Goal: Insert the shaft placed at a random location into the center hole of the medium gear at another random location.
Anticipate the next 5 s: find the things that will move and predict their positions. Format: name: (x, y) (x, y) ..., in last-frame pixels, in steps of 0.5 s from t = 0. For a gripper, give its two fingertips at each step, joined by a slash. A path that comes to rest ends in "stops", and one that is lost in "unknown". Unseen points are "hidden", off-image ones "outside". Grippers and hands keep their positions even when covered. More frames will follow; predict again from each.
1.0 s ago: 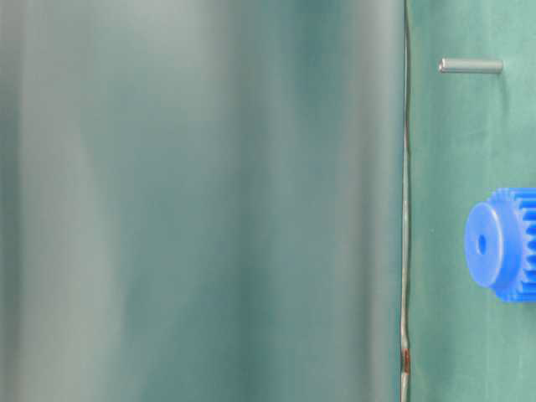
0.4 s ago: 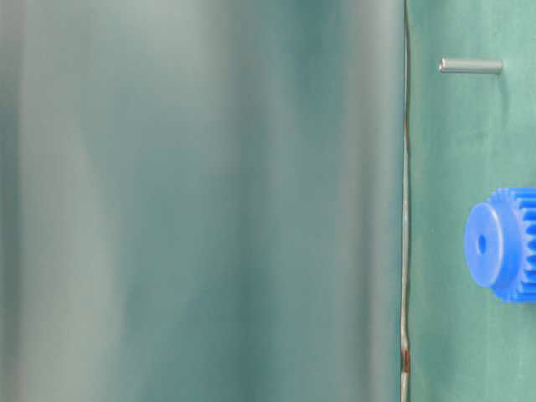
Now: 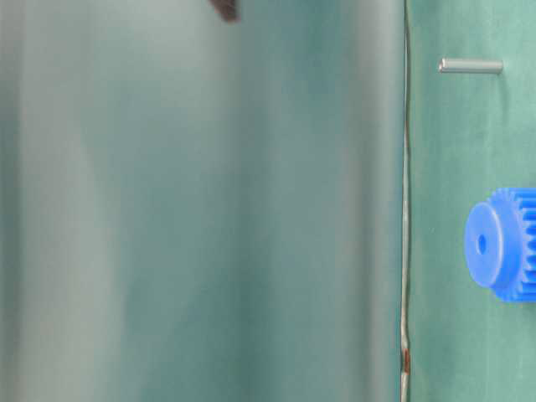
silver metal shaft: (471, 65) (471, 65) (471, 65) (462, 67) (414, 75) (390, 81) (377, 109) (385, 207) (402, 249) (440, 248) (445, 250)
black robot gripper: (232, 20)/(229, 15) (372, 64)/(356, 58) (438, 77)/(419, 69) (438, 80)/(433, 73) (389, 86)/(384, 80) (364, 93)/(360, 87) (350, 123)/(347, 117) (356, 221)/(353, 215) (371, 265)/(369, 259) (410, 266)/(407, 259) (415, 270)/(412, 262)

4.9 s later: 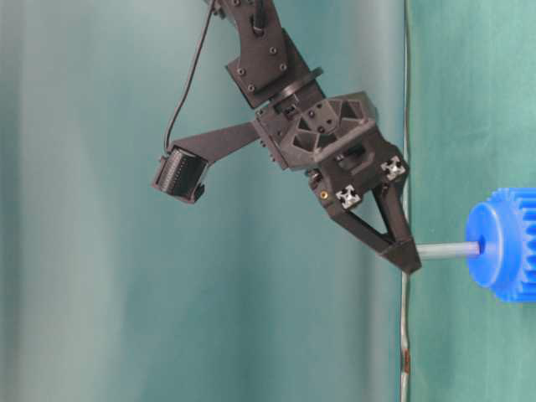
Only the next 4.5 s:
silver metal shaft: (445, 250) (447, 249) (448, 248) (435, 249) (414, 245) (465, 244) (492, 242) (505, 241) stops
black robot gripper: (415, 271)/(411, 263) (416, 268)/(413, 260) (417, 268)/(414, 260) (404, 268)/(401, 261) (383, 263)/(379, 256) (436, 263)/(432, 255) (464, 260)/(460, 253) (483, 262)/(469, 249) (454, 263)/(432, 244) (420, 260)/(399, 242)

